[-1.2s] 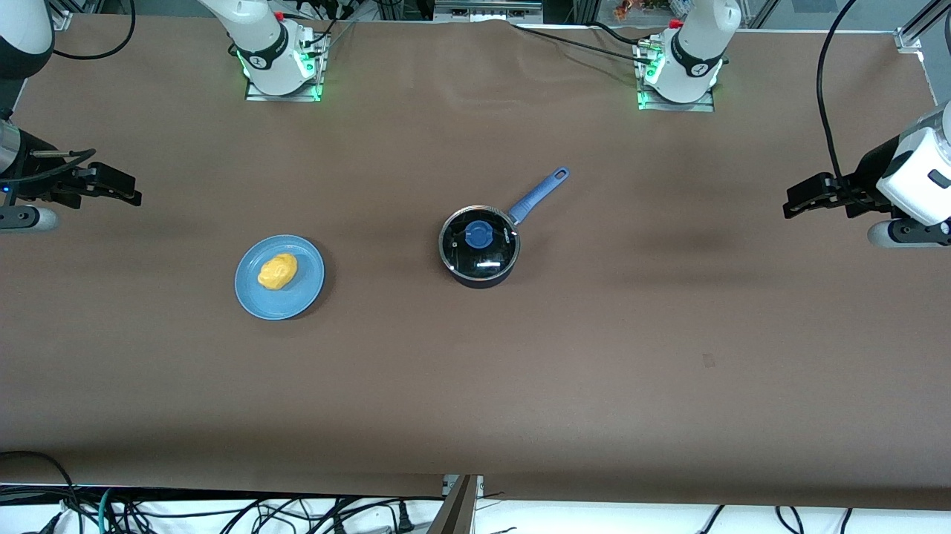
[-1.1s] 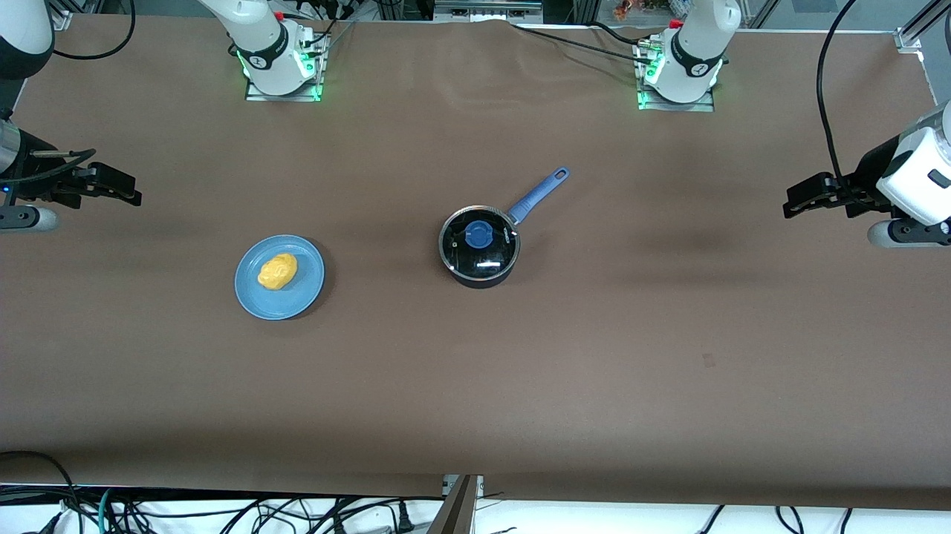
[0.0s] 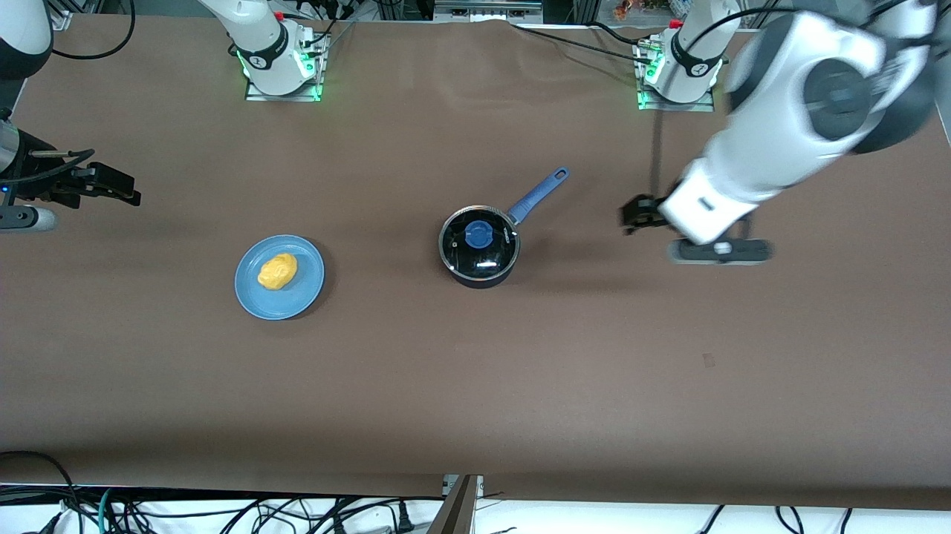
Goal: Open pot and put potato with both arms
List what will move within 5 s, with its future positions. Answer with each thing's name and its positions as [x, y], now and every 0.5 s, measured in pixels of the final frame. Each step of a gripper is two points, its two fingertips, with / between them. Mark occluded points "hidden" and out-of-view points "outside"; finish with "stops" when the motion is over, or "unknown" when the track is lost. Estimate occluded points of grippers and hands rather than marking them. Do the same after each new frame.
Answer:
glass lid with blue knob: [478, 243] [478, 243] [478, 243] [478, 243] [478, 243] [478, 243] [483, 248] [534, 271] [678, 302] [714, 300] [746, 298]
robot's left gripper: [632, 229]/[685, 230] [512, 251]/[558, 250] [469, 242]/[513, 244] [460, 233]/[501, 237] [461, 233]/[498, 236] [464, 234]/[494, 236] [465, 235]/[491, 237] [504, 258]/[534, 259] [666, 292]/[695, 299] [748, 288]/[775, 297] [772, 287]/[796, 297]
robot's right gripper: [81, 203]/[136, 200] [82, 203]/[137, 200] [96, 213]/[149, 211] [101, 222]/[152, 221] [102, 220]/[153, 218] [103, 218]/[155, 217] [103, 218]/[155, 216] [116, 217]/[167, 217] [184, 240]/[229, 253] [229, 264]/[264, 283] [259, 267]/[291, 284]

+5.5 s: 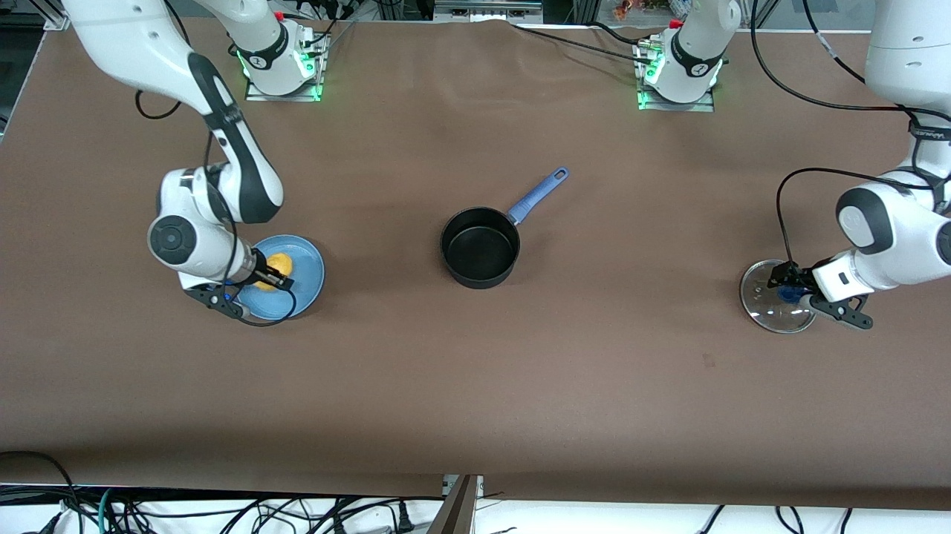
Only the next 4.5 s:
yellow potato: [275, 271] [357, 249] [430, 232] [463, 242] [478, 248] [480, 251] [477, 246] stops
robot's left gripper: [773, 286]/[801, 298] [765, 276]/[808, 286] [766, 235]/[818, 236] [781, 215]/[837, 218] stops
robot's right gripper: [262, 270]/[286, 282] [302, 245]/[329, 260] [427, 223]/[448, 242] [460, 240]/[479, 260] [465, 238]/[485, 258] [464, 232]/[491, 259] [421, 208]/[455, 238] [237, 217]/[286, 239] [100, 216]/[154, 224] [95, 182]/[149, 189]

